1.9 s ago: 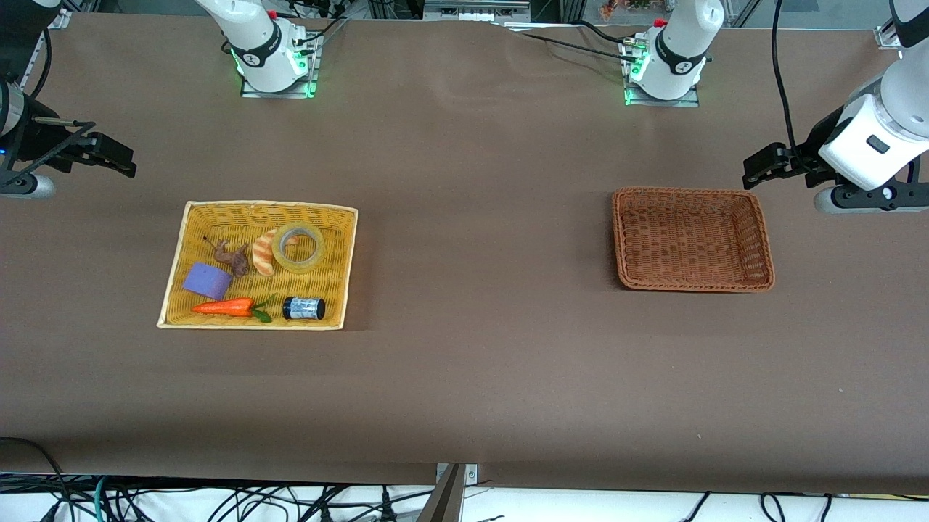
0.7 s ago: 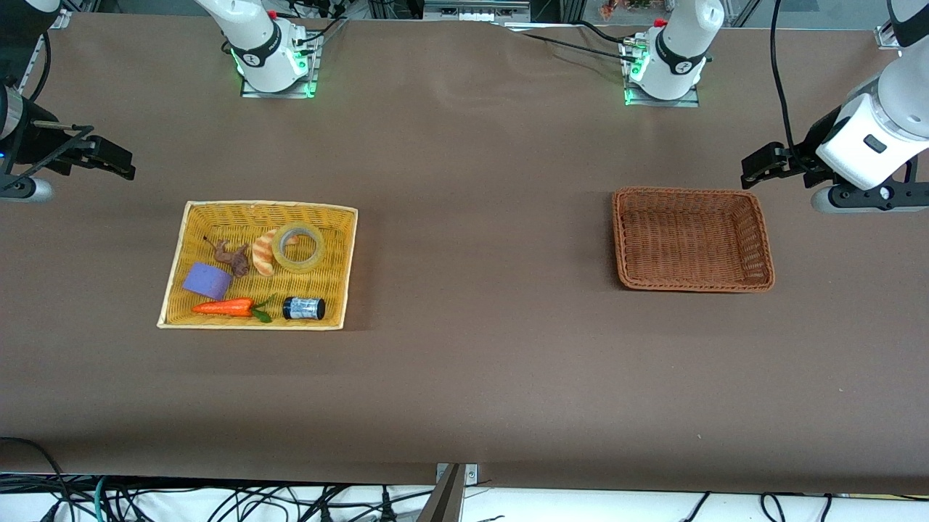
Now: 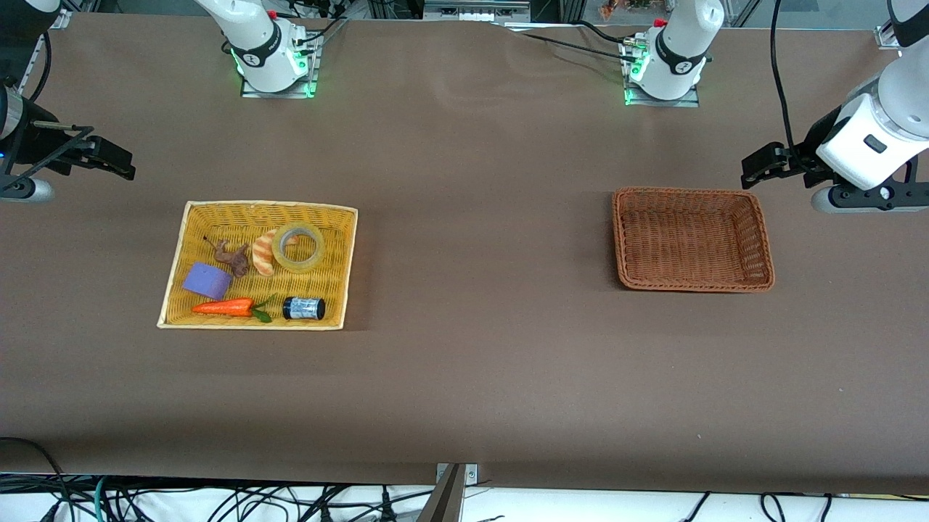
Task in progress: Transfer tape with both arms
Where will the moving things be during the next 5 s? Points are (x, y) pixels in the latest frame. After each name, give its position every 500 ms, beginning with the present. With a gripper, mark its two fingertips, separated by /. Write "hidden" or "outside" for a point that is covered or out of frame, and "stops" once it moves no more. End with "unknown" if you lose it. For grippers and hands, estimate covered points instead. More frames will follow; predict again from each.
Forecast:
yellow tape roll: (299, 246) (299, 246) (299, 246) (299, 246) (299, 246) (299, 246) (299, 246) (299, 246) (298, 251) (303, 255) (380, 258)
robot's right gripper: (72, 170)/(130, 174) (72, 170)/(130, 174) (74, 172)/(132, 177) (101, 192)/(155, 196) (171, 232)/(219, 231) (224, 247)/(267, 246) (247, 255)/(286, 253) (256, 254)/(290, 252) (271, 253)/(279, 253) (263, 258)/(272, 257) (346, 258)/(356, 259)

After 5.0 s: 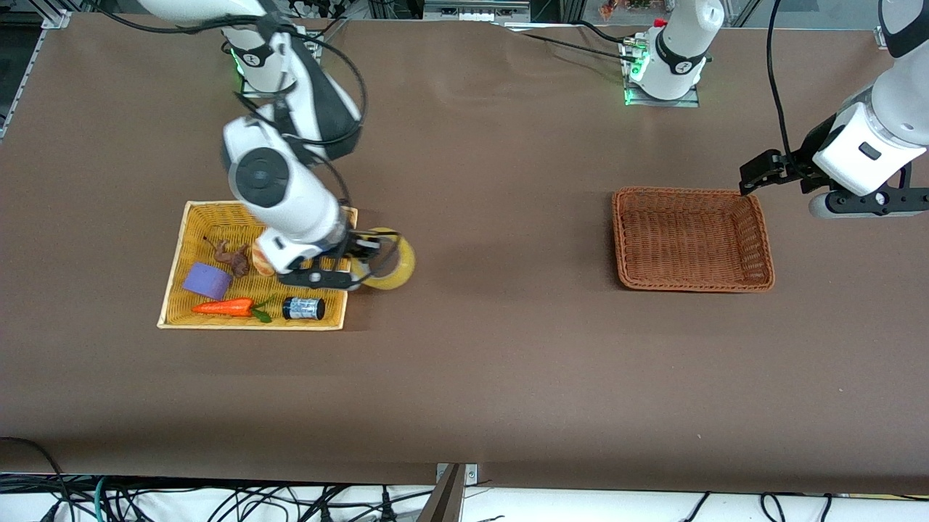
yellow tape roll: (386, 258) (451, 267) (473, 259) (488, 252) stops
robot's left gripper: (744, 188)/(799, 187) (744, 188)/(799, 187) (744, 188)/(799, 187) (744, 188)/(799, 187) (744, 188)/(799, 187) (744, 188)/(799, 187) (745, 188)/(800, 187) (745, 191)/(800, 189) (711, 188)/(765, 189) (624, 216)/(669, 222) (521, 229)/(559, 227)
robot's right gripper: (355, 258)/(365, 259) (425, 265)/(434, 266) (453, 254)/(462, 255) (462, 252)/(470, 252) (458, 253)/(479, 255) (368, 263)/(415, 264) (205, 254)/(260, 247) (101, 228)/(160, 222) (49, 216)/(110, 215) (30, 175)/(92, 174) (40, 178)/(100, 177)

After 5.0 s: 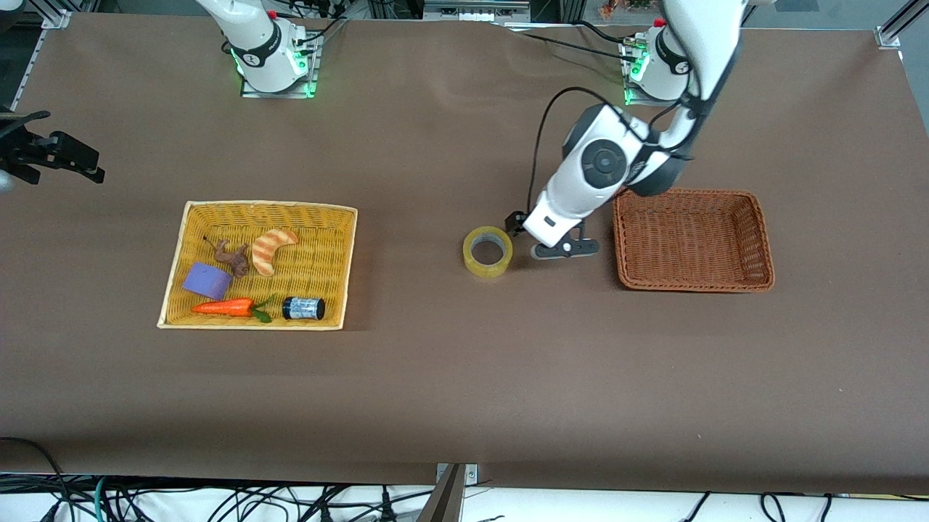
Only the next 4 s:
yellow tape roll: (488, 251) (488, 251) (488, 251) (508, 248) (597, 232) (673, 215) (663, 231) stops
robot's left gripper: (516, 230)/(553, 228) (495, 242)/(530, 236) (494, 245)/(520, 240) (506, 246)/(515, 244) (621, 231)/(631, 232) (690, 218)/(699, 220) (678, 233)/(686, 235) (674, 233)/(704, 240) (702, 218)/(745, 229)

